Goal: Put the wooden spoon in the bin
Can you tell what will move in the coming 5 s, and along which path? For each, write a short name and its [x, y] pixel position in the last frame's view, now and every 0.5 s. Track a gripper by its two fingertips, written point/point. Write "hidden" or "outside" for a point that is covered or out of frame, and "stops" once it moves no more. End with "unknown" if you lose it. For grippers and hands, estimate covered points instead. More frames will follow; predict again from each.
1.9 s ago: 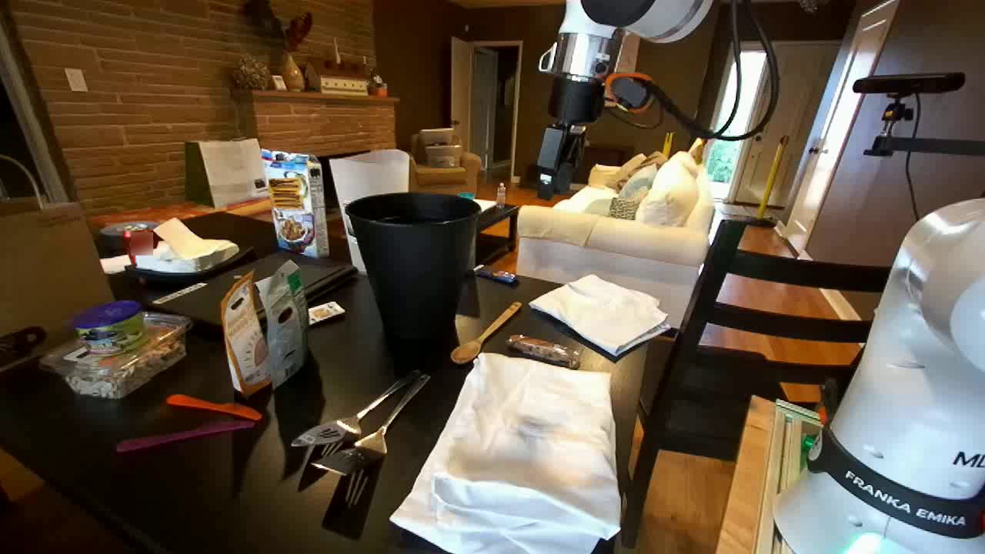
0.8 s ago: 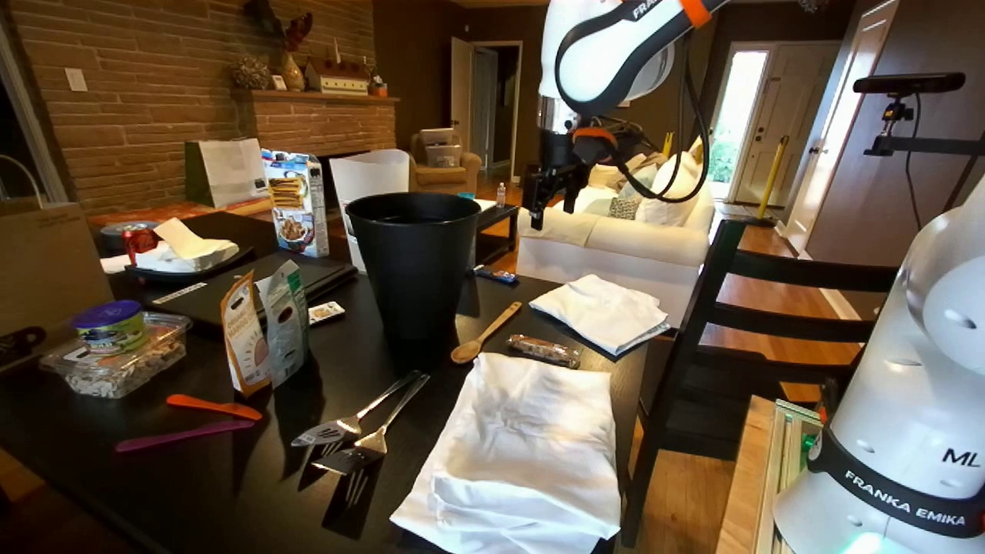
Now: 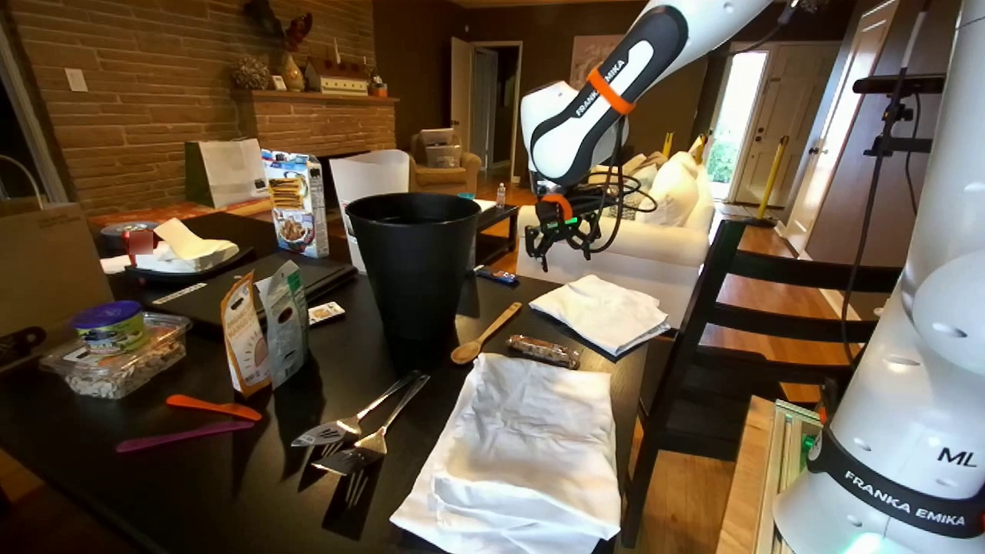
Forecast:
wooden spoon: [485, 334] [485, 334] [485, 334] [485, 334] [485, 334] [485, 334] [485, 334] [505, 335] [508, 337] [505, 320] [504, 288]
gripper: [586, 257]/[547, 268] [584, 261]/[545, 272] [568, 288]/[529, 293] [544, 303]/[507, 300] [536, 307]/[500, 304] [531, 310]/[495, 307] [525, 314]/[496, 312] [519, 314]/[506, 313] [517, 313]/[508, 312] [522, 297]/[512, 295] [527, 268]/[518, 266]

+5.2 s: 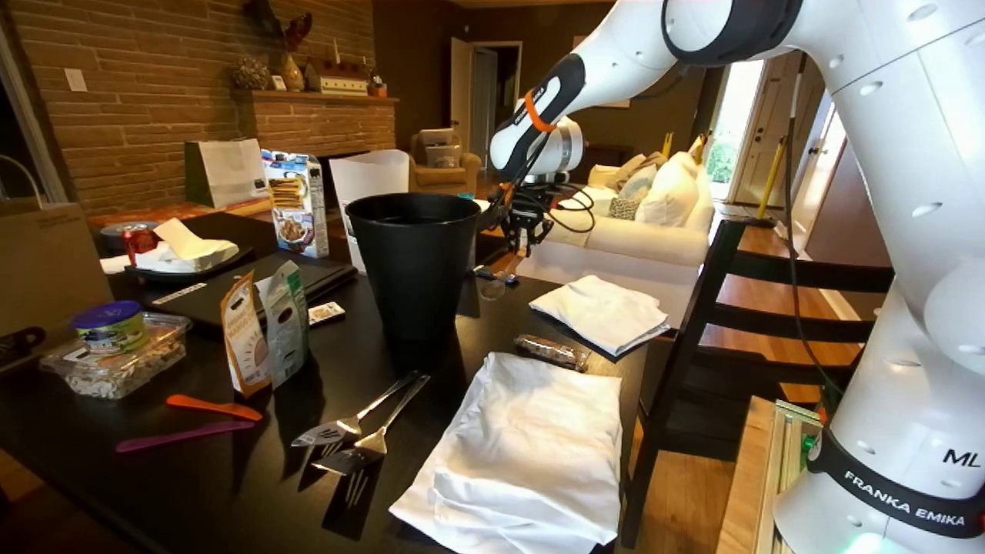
wooden spoon: [503, 275] [503, 236] [475, 206] [439, 184] [420, 194] [413, 209] [414, 221] [414, 225] [411, 229] [409, 235] [410, 244]
gripper: [528, 254]/[519, 252] [528, 221]/[518, 220] [512, 192]/[501, 190] [485, 170]/[475, 166] [455, 168]/[446, 164] [436, 175]/[426, 171] [432, 181]/[422, 178] [433, 186]/[423, 183] [427, 187]/[417, 185] [420, 186]/[410, 184] [420, 188]/[409, 187]

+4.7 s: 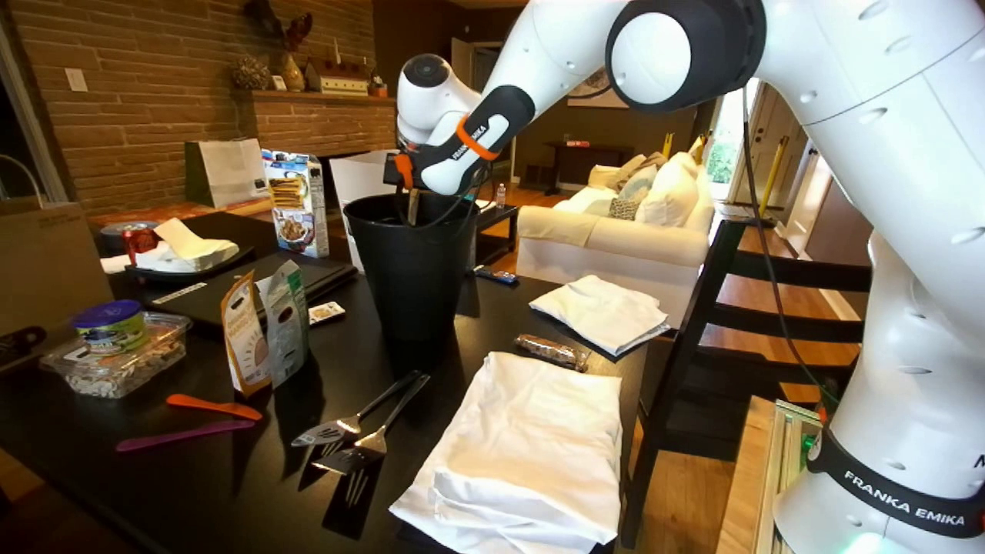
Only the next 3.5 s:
gripper: [420, 184]/[410, 183] [419, 193]/[409, 192] [424, 196]/[403, 194] [431, 193]/[394, 189] [430, 180]/[392, 177] [438, 171]/[400, 174] [454, 176]/[416, 182] [453, 174]/[414, 179]

